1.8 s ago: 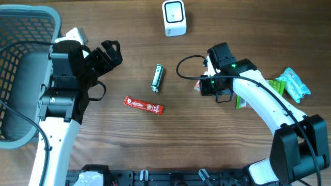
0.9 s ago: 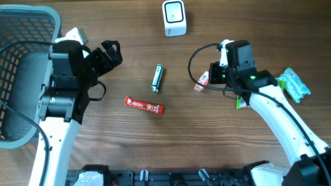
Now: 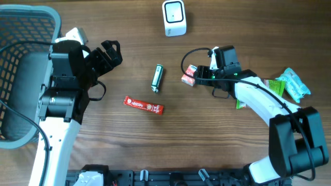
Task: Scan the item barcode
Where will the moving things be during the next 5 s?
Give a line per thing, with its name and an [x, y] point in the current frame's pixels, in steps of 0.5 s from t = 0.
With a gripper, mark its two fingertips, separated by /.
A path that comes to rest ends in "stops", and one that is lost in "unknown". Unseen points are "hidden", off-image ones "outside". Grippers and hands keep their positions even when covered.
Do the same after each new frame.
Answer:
small red and pink packet: [190, 75] [191, 75] [190, 75] [194, 68] [218, 33] hidden hidden hidden [237, 22] hidden hidden
robot's right gripper: [194, 75]/[208, 76] [198, 77]/[203, 79] [193, 74]/[199, 77] [193, 75]/[193, 76] [217, 49]/[218, 49] outside [186, 9]/[187, 8] [186, 12]/[187, 12] [239, 20]/[240, 20] [260, 74]/[261, 74] [249, 87]/[277, 91]

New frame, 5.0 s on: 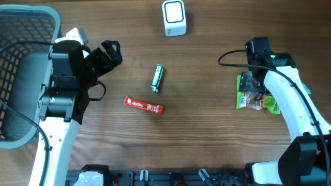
slim green and white pack: [157, 78] [157, 78] [157, 78] [157, 78] [157, 78] hidden [168, 78] [169, 78] [170, 77] [172, 76] [174, 75]
robot's right gripper: [249, 87]/[277, 91] [191, 73]/[209, 76] [163, 82]/[184, 81] [157, 87]/[176, 87] [148, 85]/[166, 84] [155, 82]/[166, 82] [177, 87]/[181, 85] [184, 101]/[197, 95] [167, 91]/[182, 80] [164, 88]/[173, 80] [179, 82]/[190, 78]

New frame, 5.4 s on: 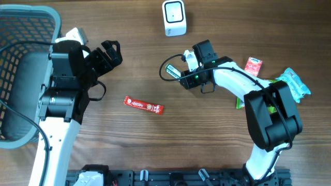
slim green and white pack: [177, 74] [179, 76] [194, 77] [193, 114] [193, 114] [194, 113] [195, 112] [196, 112] [198, 110] [204, 106] hidden
robot's right gripper: [181, 82]/[190, 80] [187, 90]/[187, 90] [197, 86]/[199, 85] [193, 89]/[209, 83] [188, 108]/[202, 103] [191, 113]/[199, 110] [192, 112]/[199, 109] [185, 109]/[202, 102] [188, 112]/[203, 107] [201, 111]/[205, 109] [221, 95]/[226, 94]

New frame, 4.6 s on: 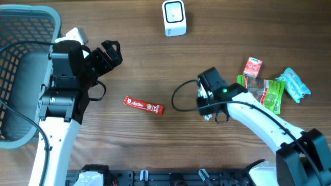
slim green and white pack: [204, 106] hidden hidden [213, 98] [213, 98] [213, 98] [214, 100] hidden hidden hidden hidden
robot's right gripper: [204, 106]/[208, 105] [220, 96]/[225, 95] [206, 103]/[218, 98] [205, 100]/[224, 97] [207, 99]/[222, 97] [209, 99]/[216, 98] [212, 102]/[215, 102] [212, 84]/[216, 83] [213, 12]/[218, 10] outside [183, 15]/[185, 12]

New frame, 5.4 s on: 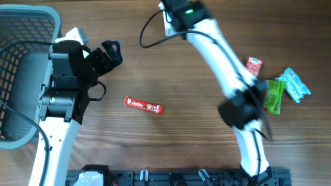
slim green and white pack: hidden [245, 45] [237, 81] [234, 88] stops
red Nescafe stick sachet: [144, 105] [144, 105] [144, 105] [144, 105] [146, 104] [155, 101] [168, 100] [175, 100] [175, 100] [175, 99] [177, 99]
robot's right gripper: [195, 22]/[198, 19] [248, 62]/[253, 62] [227, 83]/[241, 83] [169, 111]/[177, 100] [155, 115]/[160, 103] [178, 106]/[179, 105] [176, 108]/[192, 92] [177, 98]/[181, 94] [172, 100]/[176, 96] [169, 101]/[176, 94] [175, 99]/[179, 95]

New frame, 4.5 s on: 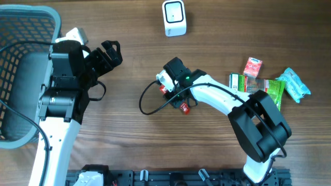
red Nescafe stick sachet: [175, 99] [177, 99] [183, 98] [190, 82] [184, 67] [180, 57] [182, 56] [182, 56] [181, 55] hidden hidden
robot's left gripper: [94, 56]/[117, 44] [94, 56]/[117, 44] [94, 56]/[117, 44] [94, 56]/[117, 44] [96, 50]/[118, 38] [162, 76]/[179, 80] [179, 66]/[191, 77] [182, 64]/[194, 74] [182, 68]/[192, 70] [191, 62]/[192, 63] [171, 79]/[171, 79]
robot's right gripper: [169, 101]/[176, 94] [175, 99]/[179, 95] [185, 93]/[185, 93] [185, 82]/[185, 82] [182, 65]/[181, 65] [178, 54]/[178, 54] [176, 56]/[176, 56] [176, 56]/[176, 56] [176, 55]/[176, 55] [177, 55]/[177, 55] [174, 56]/[173, 60]

